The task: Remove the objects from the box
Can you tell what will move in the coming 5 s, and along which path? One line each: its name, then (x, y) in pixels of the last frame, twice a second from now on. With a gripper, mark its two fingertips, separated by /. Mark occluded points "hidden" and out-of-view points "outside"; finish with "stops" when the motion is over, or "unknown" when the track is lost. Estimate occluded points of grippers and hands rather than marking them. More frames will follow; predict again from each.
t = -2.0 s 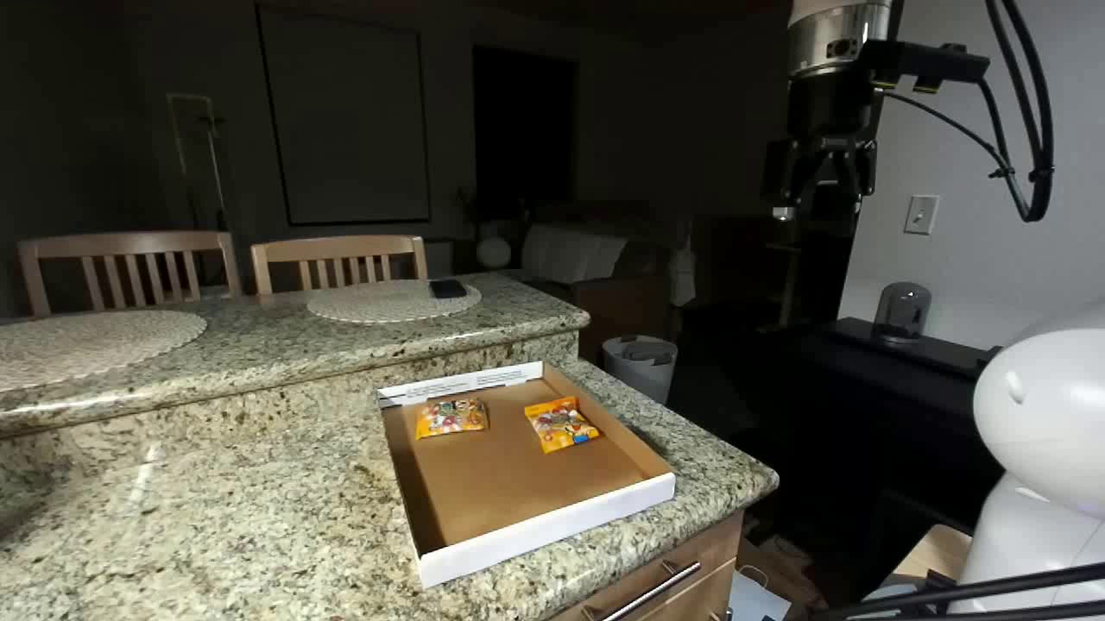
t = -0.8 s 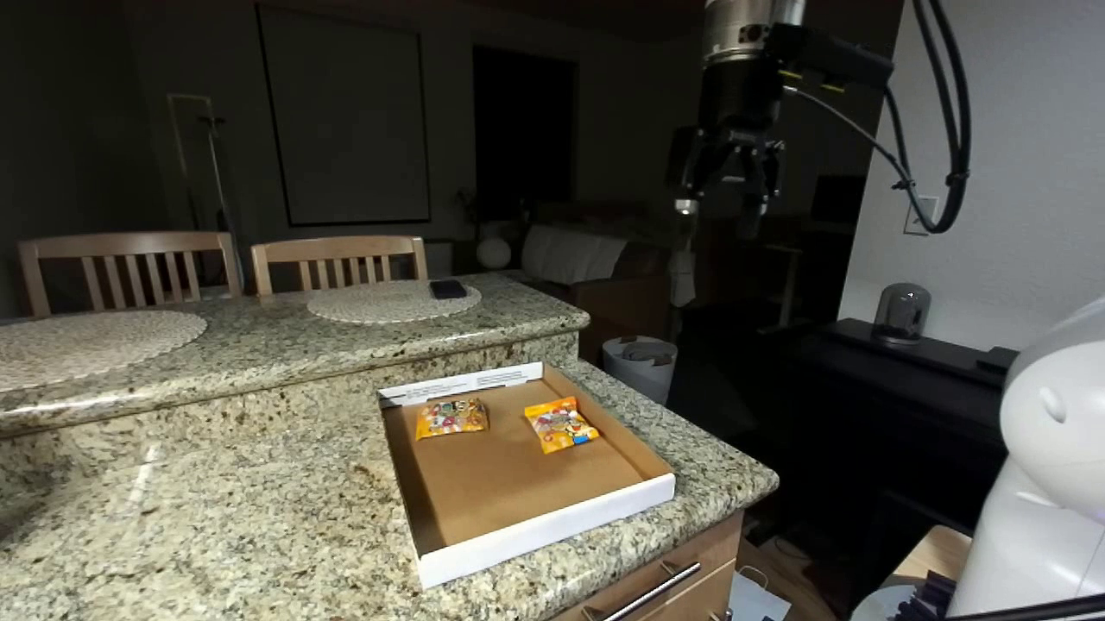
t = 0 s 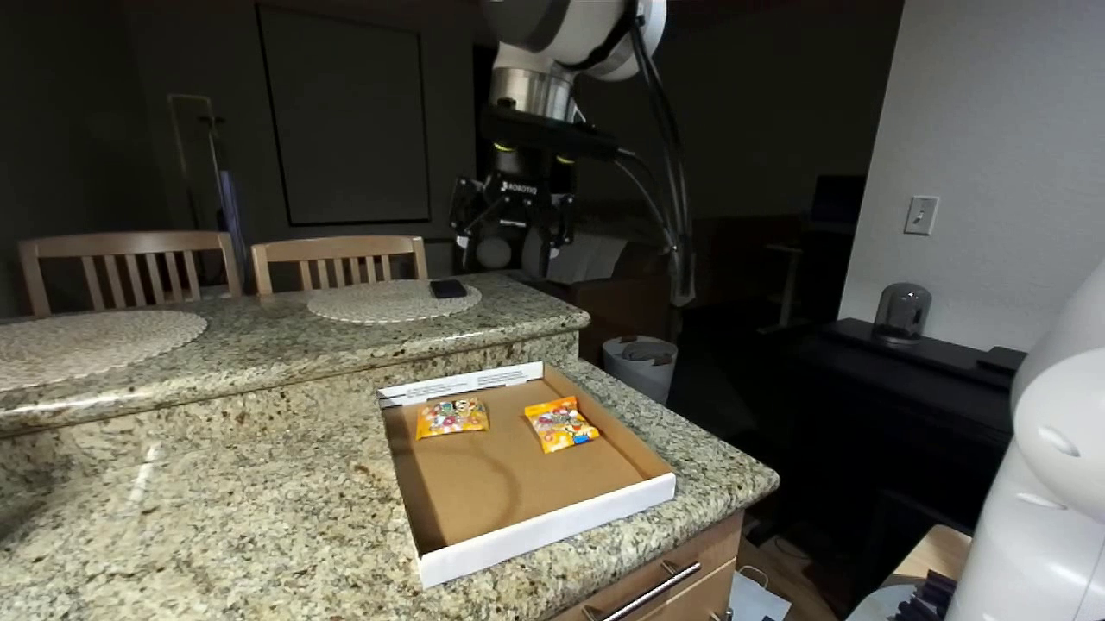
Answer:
orange candy packet: (452, 417) (452, 417) (452, 417) (452, 417) (452, 417) (452, 417) (452, 417) (451, 416) (447, 411) (433, 392) (419, 360)
gripper: (541, 274)/(472, 267) (522, 291)/(454, 283) (509, 335)/(445, 329) (488, 377)/(435, 365) (518, 380)/(476, 367) (496, 401)/(455, 388) (495, 409)/(458, 396) (485, 413)/(461, 404) (478, 411)/(473, 408) (464, 396)/(463, 395) (445, 357)/(443, 356)

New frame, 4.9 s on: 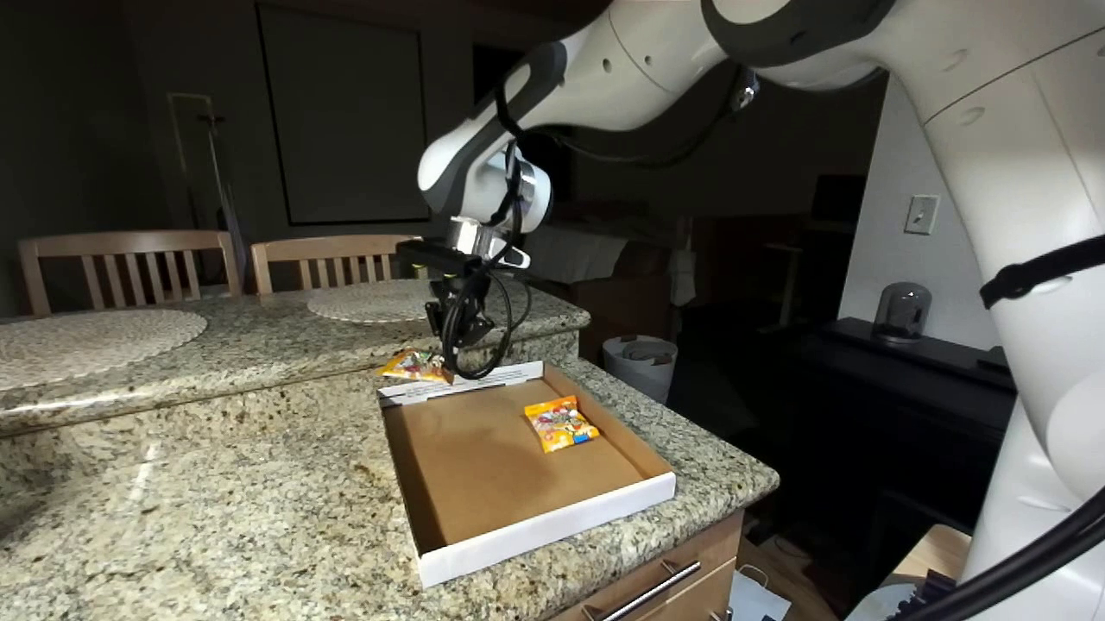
orange candy packet: (418, 366) (422, 343) (425, 324) stops
gripper: (449, 369)/(448, 368) (447, 339)/(446, 339) (446, 307)/(445, 307) (431, 239)/(415, 228) (447, 267)/(413, 244) (480, 310)/(436, 286) (562, 359)/(516, 343) (580, 416)/(531, 409) (585, 447)/(537, 444) (570, 442)/(536, 437) (562, 442)/(550, 439)

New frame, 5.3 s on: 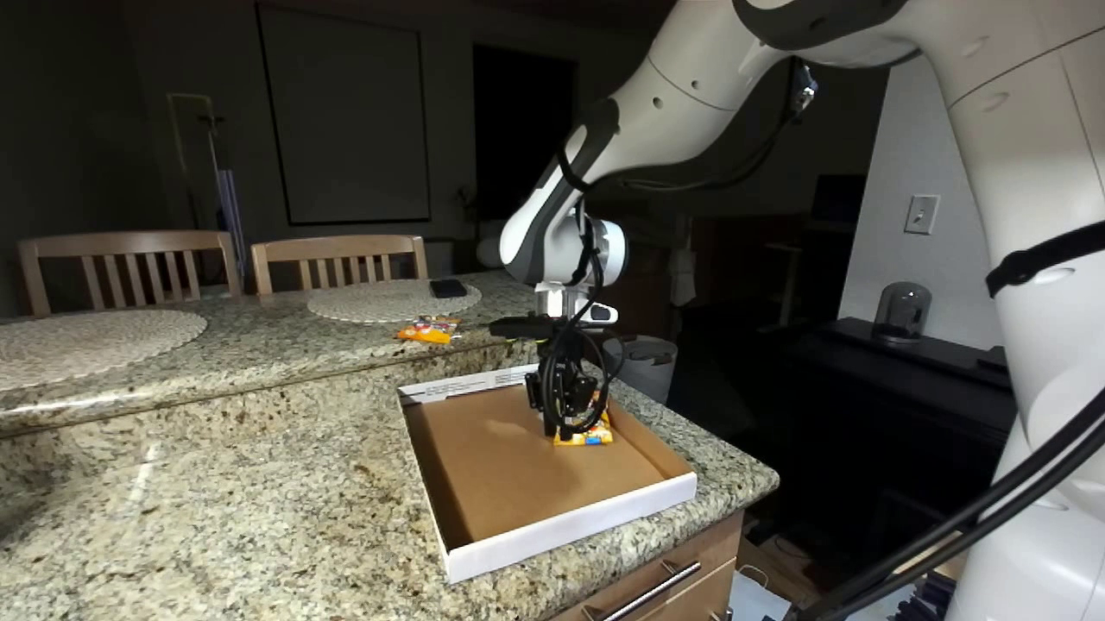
orange candy packet: (580, 423) (582, 421) (581, 420) (585, 419) (593, 419) (603, 419) (583, 412) (554, 391) (539, 331) (516, 278) (496, 270)
shallow white cardboard box: (535, 462) (538, 462) (536, 460) (539, 459) (546, 459) (558, 461) stops
gripper: (566, 440)/(552, 437) (567, 438)/(556, 435) (583, 438)/(552, 431) (597, 442)/(556, 433) (595, 444)/(563, 436) (590, 442)/(578, 439) (566, 439)/(564, 439) (531, 417)/(529, 416) (516, 347)/(514, 346) (496, 289)/(494, 289) (478, 273)/(476, 273)

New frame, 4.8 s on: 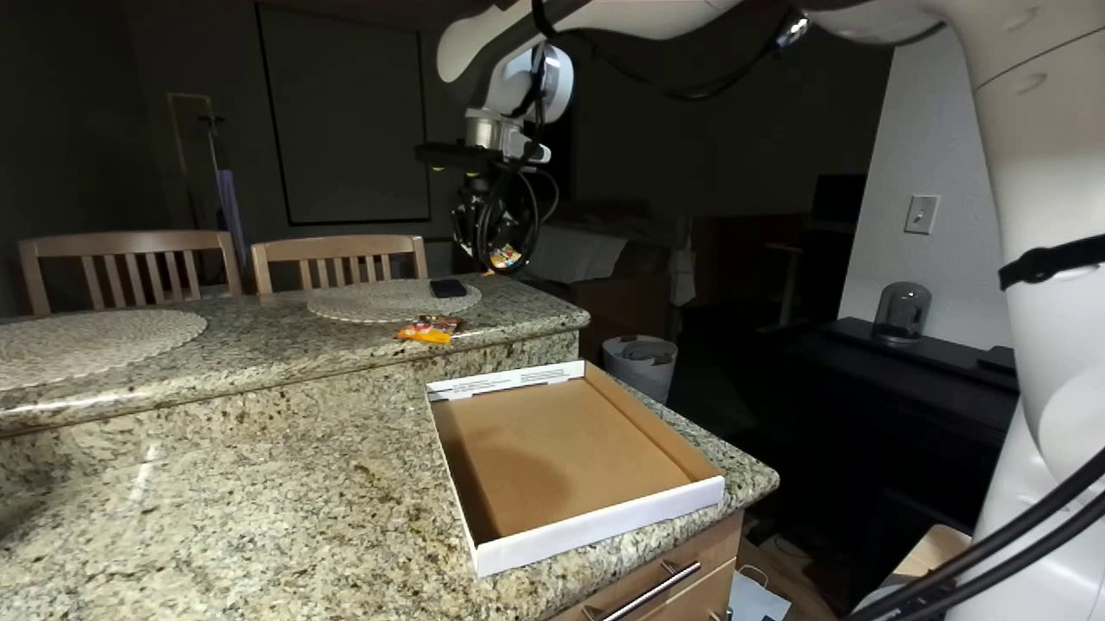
orange candy packet: (501, 255) (488, 292) (490, 346) (494, 371) stops
gripper: (482, 273)/(480, 272) (475, 277)/(473, 277) (478, 270)/(460, 267) (485, 263)/(449, 256) (478, 306)/(438, 298) (514, 357)/(477, 351) (533, 400)/(501, 387) (529, 367)/(503, 345) (528, 367)/(502, 345) (531, 366)/(505, 345) (515, 376)/(493, 358)

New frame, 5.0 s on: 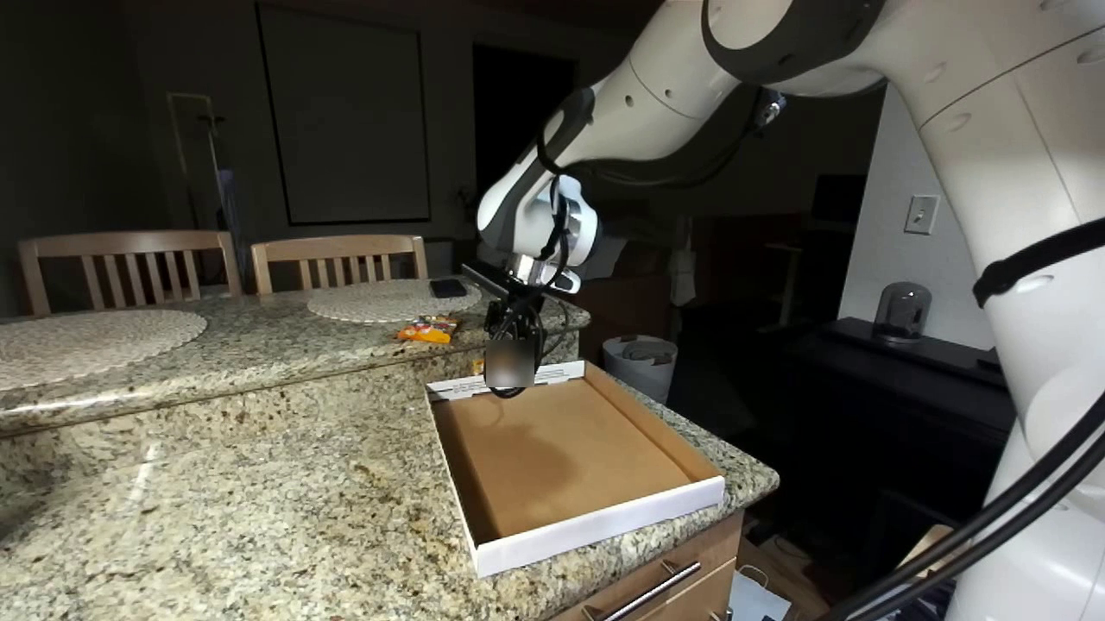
orange candy packet: (497, 371) (497, 371) (497, 366) (489, 340) (480, 281) (475, 289) (481, 294) (483, 301) (480, 311) stops
gripper: (515, 376)/(493, 358) (506, 372)/(497, 364) (502, 365)/(502, 364) (495, 332)/(495, 332) (489, 265)/(488, 265) (484, 276)/(483, 275) (483, 278)/(480, 275) (493, 286)/(477, 271) (502, 302)/(476, 280) (505, 320)/(479, 299) (502, 311)/(476, 291)

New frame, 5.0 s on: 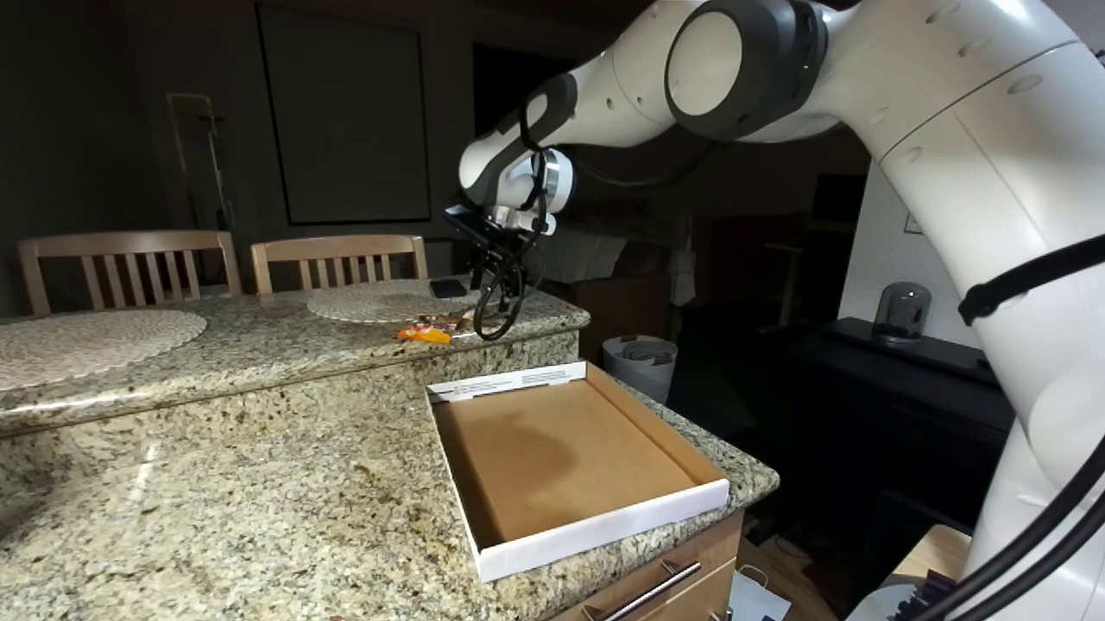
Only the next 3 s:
gripper: (502, 311)/(476, 291) (492, 302)/(467, 282) (483, 313)/(455, 296) (477, 319)/(448, 303) (490, 294)/(447, 287) (583, 273)/(525, 285) (671, 258)/(609, 284)

